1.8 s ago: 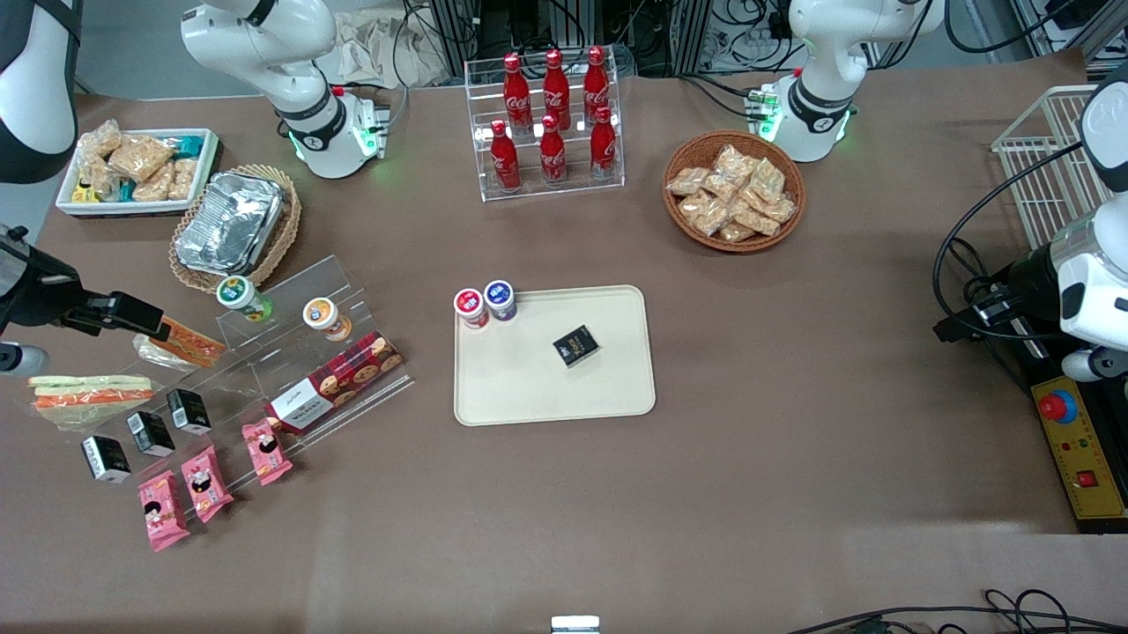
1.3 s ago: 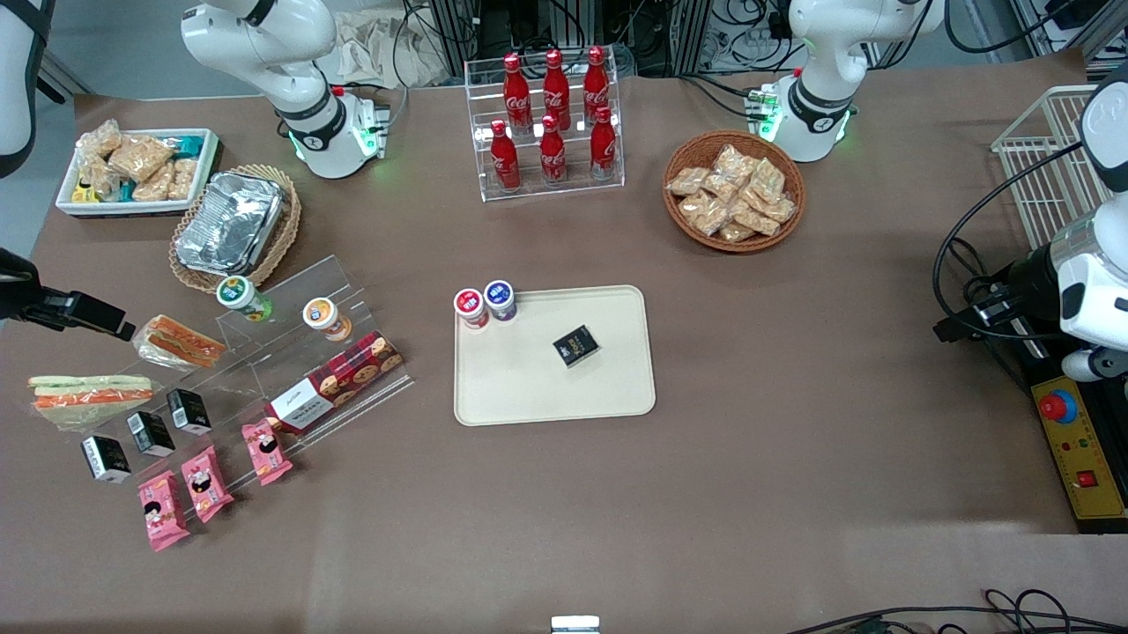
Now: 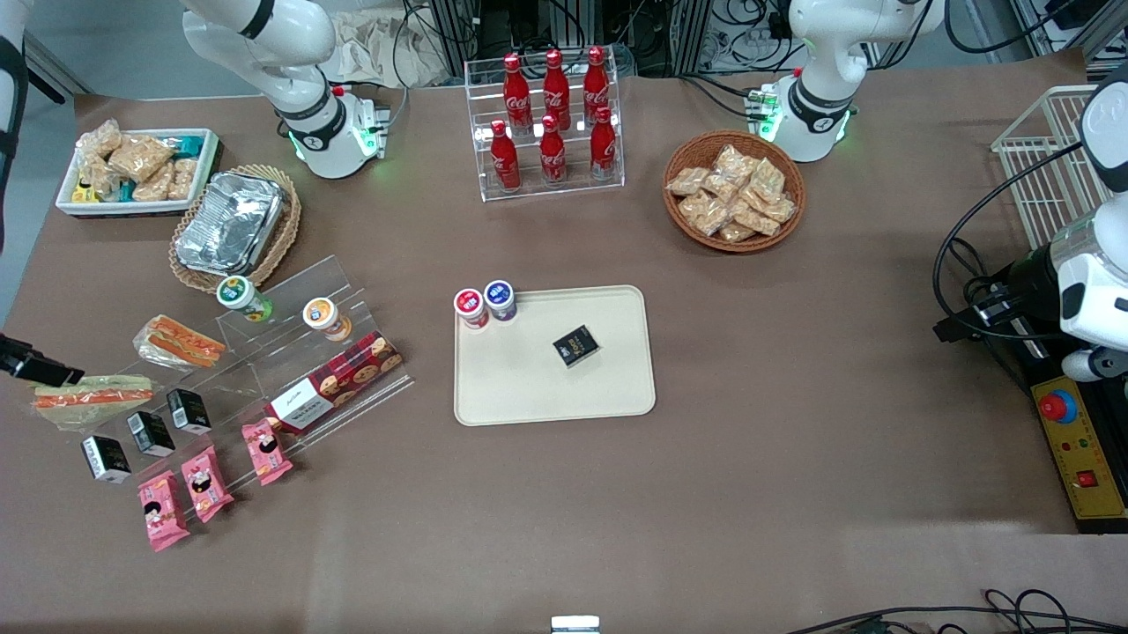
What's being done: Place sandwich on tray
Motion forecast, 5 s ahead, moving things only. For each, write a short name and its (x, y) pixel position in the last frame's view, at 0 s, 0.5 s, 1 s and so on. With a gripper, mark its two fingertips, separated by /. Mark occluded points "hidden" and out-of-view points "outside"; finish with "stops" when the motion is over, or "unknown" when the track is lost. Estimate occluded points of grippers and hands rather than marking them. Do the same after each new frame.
wrapped triangular sandwich: (92, 400) (92, 400) (92, 400) (92, 400) (92, 400) (92, 400) (86, 400) (71, 395) (75, 393) (149, 392) (270, 386)
gripper: (29, 352)/(78, 377) (57, 365)/(94, 399) (45, 369)/(78, 404) (50, 377)/(79, 414) (42, 379)/(64, 416) (50, 384)/(67, 422) (54, 396)/(63, 410) (28, 400)/(41, 409) (35, 394)/(54, 400) (109, 403)/(126, 403) (261, 389)/(279, 382)

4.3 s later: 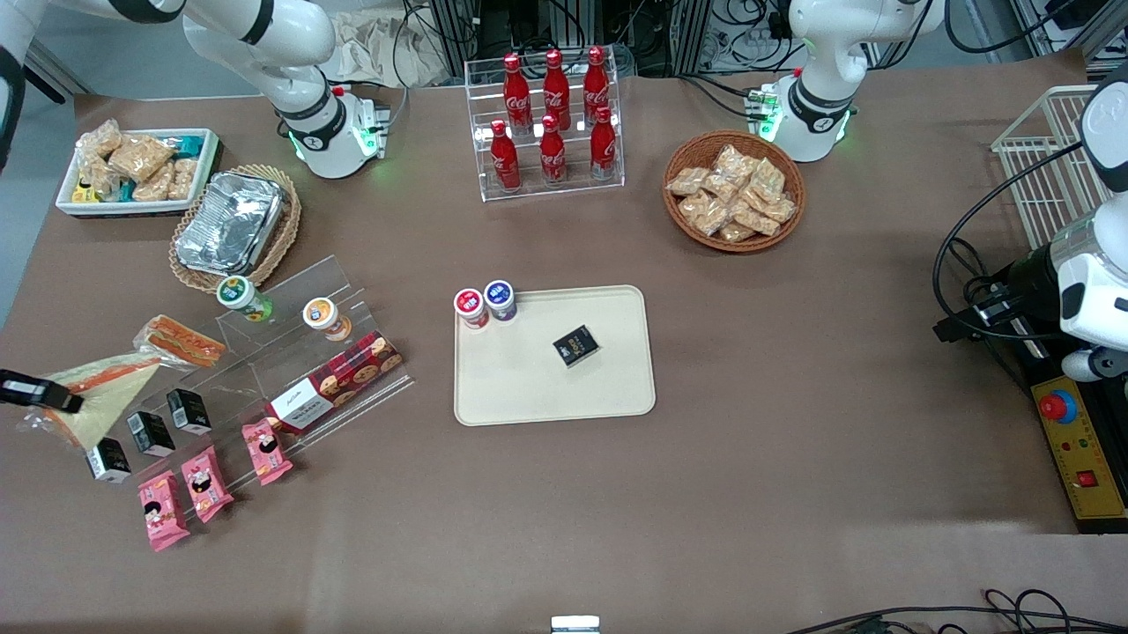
wrapped triangular sandwich: (92, 396) (226, 387) (330, 384) (428, 382) (480, 392) (506, 379) (515, 372) stops
gripper: (64, 403)/(81, 406) (197, 398)/(215, 395) (318, 377)/(334, 366) (414, 377)/(425, 362) (472, 400)/(476, 384) (509, 389)/(511, 371) (506, 400)/(515, 353) (491, 401)/(507, 352) (426, 395)/(457, 345) (346, 364)/(402, 329) (267, 336)/(335, 314)

